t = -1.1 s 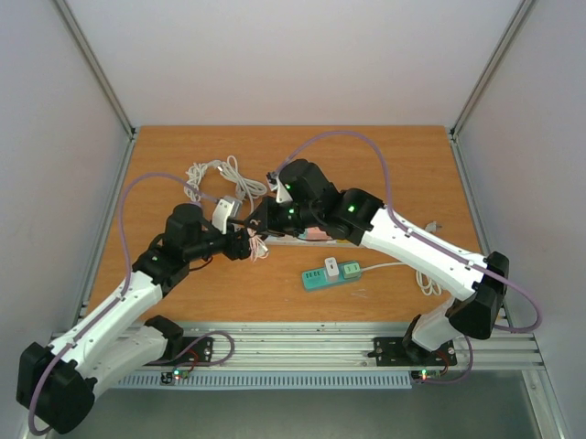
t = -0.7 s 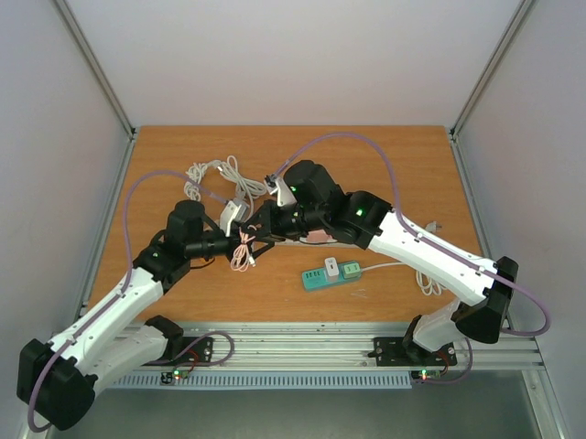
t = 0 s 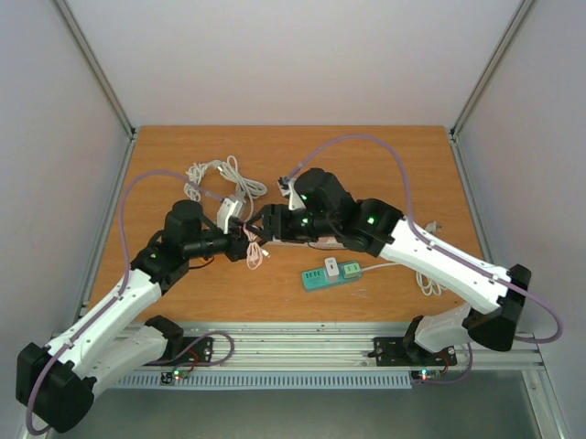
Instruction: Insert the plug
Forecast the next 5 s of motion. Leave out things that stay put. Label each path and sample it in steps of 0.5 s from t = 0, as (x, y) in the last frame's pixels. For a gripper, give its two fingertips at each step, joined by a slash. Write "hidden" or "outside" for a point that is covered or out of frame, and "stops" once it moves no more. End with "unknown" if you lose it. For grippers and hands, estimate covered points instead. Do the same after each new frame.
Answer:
white plug with pink cable: (253, 242) (242, 222) (238, 223) (244, 224) (249, 226) (257, 234) (261, 237) (249, 217) (212, 191) (183, 183) (179, 187)
robot's left gripper: (262, 230)/(269, 236) (240, 207)/(252, 206) (238, 213)/(249, 206) (240, 217)/(250, 209) (252, 220)/(262, 219) (258, 225)/(260, 228) (260, 235)/(260, 237) (250, 216)/(255, 219) (208, 183)/(218, 184) (174, 190)/(183, 189) (178, 203)/(186, 202)
robot's right gripper: (246, 232)/(268, 226) (268, 250)/(287, 230) (231, 248)/(245, 225) (232, 239)/(239, 227) (252, 236)/(255, 224) (265, 242)/(263, 232) (267, 244)/(263, 236) (278, 231)/(279, 214) (304, 233)/(314, 215) (306, 243)/(317, 227) (305, 246)/(316, 230)

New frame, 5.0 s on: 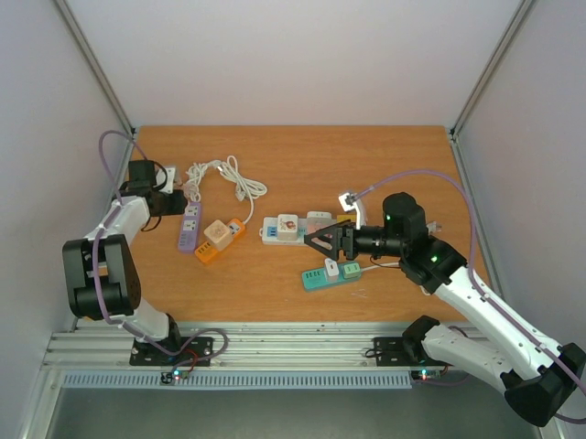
white plug with pink cable: (179, 187) (184, 187) (188, 188) (189, 188) (189, 188) (191, 192) hidden hidden (195, 201) stops
robot's left gripper: (177, 203)/(186, 202) (182, 204)/(191, 203) (187, 201)/(196, 200) (184, 201)/(192, 201) (186, 202)/(195, 202) (189, 208)/(198, 207) (192, 209)/(201, 208) (188, 210)/(205, 208) (167, 206)/(201, 200) (162, 221)/(197, 208) (160, 229)/(195, 224)
robot's right gripper: (305, 245)/(316, 230) (301, 244)/(311, 229) (301, 245)/(311, 230) (301, 245)/(311, 232) (300, 245)/(310, 232) (300, 246)/(311, 234) (300, 245)/(312, 233) (302, 246)/(315, 234) (314, 236)/(332, 226) (344, 238)/(380, 233) (384, 241)/(425, 239)

